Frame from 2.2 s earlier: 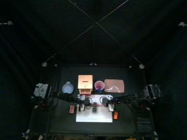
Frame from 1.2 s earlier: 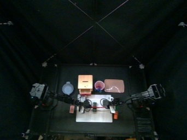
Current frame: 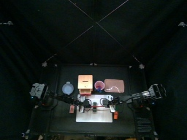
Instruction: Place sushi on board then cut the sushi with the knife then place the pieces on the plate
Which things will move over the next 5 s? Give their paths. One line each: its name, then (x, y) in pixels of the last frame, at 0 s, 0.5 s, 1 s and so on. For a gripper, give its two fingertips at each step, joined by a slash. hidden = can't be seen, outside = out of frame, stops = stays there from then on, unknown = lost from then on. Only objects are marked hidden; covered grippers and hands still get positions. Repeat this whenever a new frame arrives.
red plastic knife: (99, 107) (98, 107) (98, 108) (98, 109) (98, 110) (99, 110) (99, 110) (99, 111) (99, 112) (102, 113) (104, 114)
right gripper: (105, 106)/(105, 107) (104, 106)/(104, 108) (104, 108)/(104, 109) (104, 108)/(104, 110) (105, 109)/(105, 111) (105, 110)/(105, 111) (105, 110)/(105, 111) (105, 110)/(105, 112) (106, 111)/(106, 112) (108, 112)/(108, 113) (111, 113)/(111, 114)

